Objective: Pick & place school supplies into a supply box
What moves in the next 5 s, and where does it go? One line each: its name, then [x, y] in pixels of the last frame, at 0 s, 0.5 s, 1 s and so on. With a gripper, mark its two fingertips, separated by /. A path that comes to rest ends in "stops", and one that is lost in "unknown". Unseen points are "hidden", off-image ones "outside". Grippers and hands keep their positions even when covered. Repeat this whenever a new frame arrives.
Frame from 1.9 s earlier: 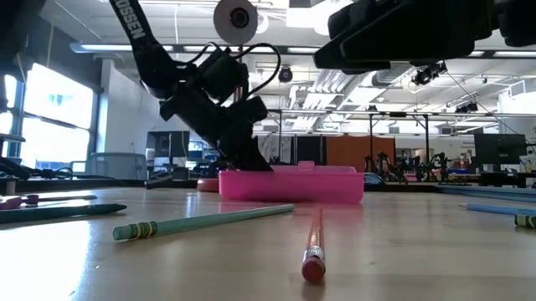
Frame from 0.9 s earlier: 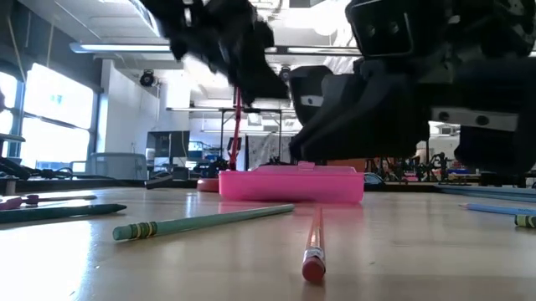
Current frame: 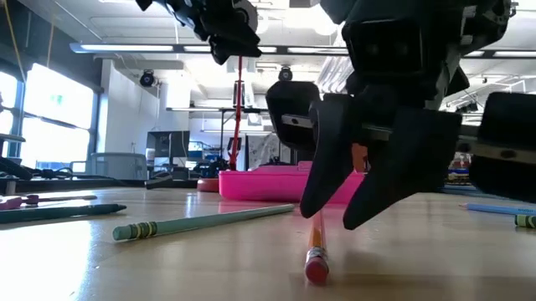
orange pencil: [317, 242] [289, 241] [285, 240] [281, 213] [308, 81] [310, 170] hidden hidden hidden hidden hidden
robot's left gripper: [260, 55]/[258, 42] [261, 51]/[257, 36] [261, 50]/[258, 35] [266, 30]/[263, 10] outside outside outside outside outside stops
robot's right gripper: [338, 222]/[310, 211] [350, 257]/[320, 247] [335, 279]/[308, 268] [292, 233]/[290, 232] [287, 82]/[287, 82] [284, 171]/[284, 171] [280, 171]/[282, 169] [250, 139]/[252, 139] [228, 146]/[220, 147] [238, 247]/[228, 240] [225, 219]/[224, 219]

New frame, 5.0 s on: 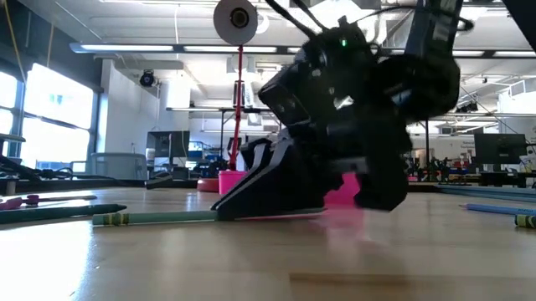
light green pencil: [209, 216] [293, 111] hidden hidden hidden hidden hidden hidden hidden hidden hidden
blue pencil: [502, 210] [502, 210] [502, 210] [502, 210] [502, 210] [502, 210] [502, 210] [491, 209] [385, 155] [289, 118] hidden
robot's right gripper: [225, 219]/[224, 219] [266, 114]/[267, 114] [301, 157]/[302, 156] [290, 142]/[292, 142] [317, 107]/[317, 111] [474, 158]/[474, 161] [495, 219]/[496, 216] [465, 215]/[465, 215] [325, 77]/[325, 77] [254, 105]/[254, 105] [261, 162]/[261, 162]

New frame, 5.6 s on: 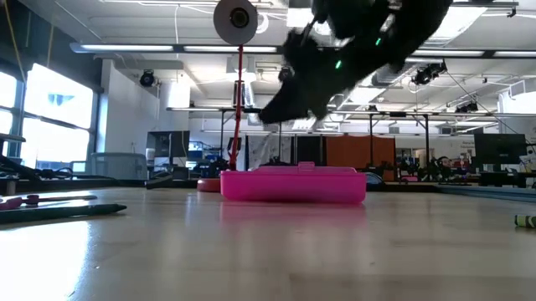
orange pencil: hidden hidden hidden hidden [517, 199] [420, 155] [289, 123] [277, 171] hidden hidden hidden
robot's left gripper: outside outside outside outside outside outside outside outside [164, 52]/[162, 19] [22, 91]/[30, 81] outside
robot's right gripper: [260, 118]/[263, 120] [449, 103]/[449, 108] outside outside [534, 205]/[534, 205] [361, 107]/[361, 107] [265, 108]/[265, 108] [263, 164]/[263, 164] [259, 164]/[262, 161] [249, 150]/[252, 148] [246, 148]/[249, 146]

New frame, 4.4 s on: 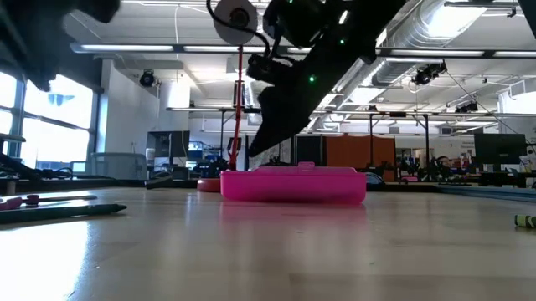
pink-handled scissors: [38, 201] [38, 201] [38, 201] [38, 201] [38, 201] [57, 204] [175, 136] [252, 142] [279, 168] [287, 162] [291, 160]
dark teal crayon: [60, 212] [60, 212] [60, 212] [60, 212] [60, 212] [60, 212] [145, 214] [225, 214] [295, 213] [348, 212] [388, 211]
robot's left gripper: [45, 90]/[52, 78] outside outside outside outside outside [124, 146]/[124, 146] [249, 132]/[249, 132] [245, 171]/[246, 172] [257, 165]/[258, 165] [261, 164]/[262, 164]
robot's right gripper: [252, 154]/[255, 152] [247, 148]/[249, 146] [245, 147]/[248, 145] [245, 146]/[248, 145] [245, 147]/[248, 145] [239, 94]/[242, 97] outside/[318, 6] outside [454, 84]/[445, 93] [496, 105]/[483, 114] outside/[534, 184]

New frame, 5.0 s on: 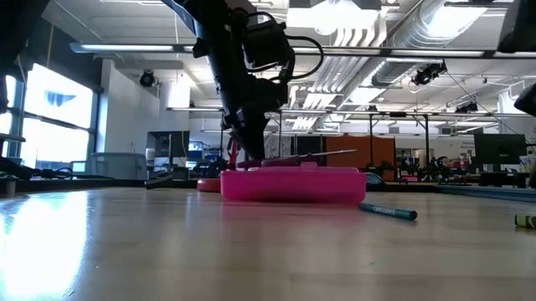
dark teal crayon: [388, 211] [414, 210] [440, 210] [462, 210] [479, 210] [493, 209] [503, 209] [505, 209] [500, 209] [497, 209] [493, 209]
yellow-green crayon: [527, 221] [527, 221] [528, 221] [522, 222] [387, 134] [327, 158] hidden hidden hidden hidden hidden
robot's left gripper: [261, 164]/[262, 164] [264, 165]/[270, 164] [271, 127]/[276, 123] [269, 77]/[273, 69] [268, 32]/[271, 22] [266, 34]/[269, 23] [264, 36]/[267, 26] [262, 39]/[265, 29] stops
robot's right gripper: outside/[534, 184] outside outside outside [351, 95]/[352, 95] [299, 160]/[299, 160] [300, 164]/[302, 163] [427, 122]/[430, 123] [476, 172]/[480, 174] [459, 199]/[465, 200] [451, 219]/[454, 218]

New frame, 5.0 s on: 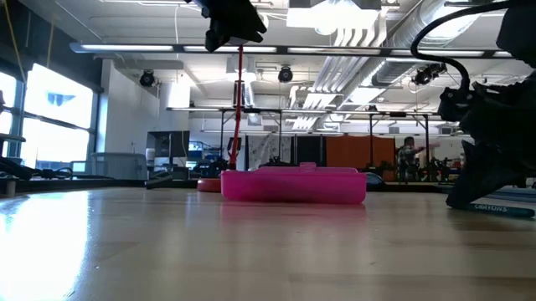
dark teal crayon: [493, 209] [436, 191] [379, 172] [322, 154] hidden hidden hidden hidden hidden hidden hidden
robot's left gripper: [261, 42]/[265, 32] [244, 40]/[246, 28] [182, 26]/[184, 12] [56, 82]/[61, 77] outside outside outside outside outside outside [82, 177]/[85, 177]
robot's right gripper: [451, 219]/[454, 218] [428, 209]/[429, 209] [301, 86]/[301, 86] [291, 143]/[291, 143] [291, 152]/[292, 152] [292, 153]/[293, 153] [302, 166]/[303, 166] [304, 168]/[305, 168] [302, 166]/[304, 166] [275, 117]/[275, 121] [282, 97]/[278, 104]

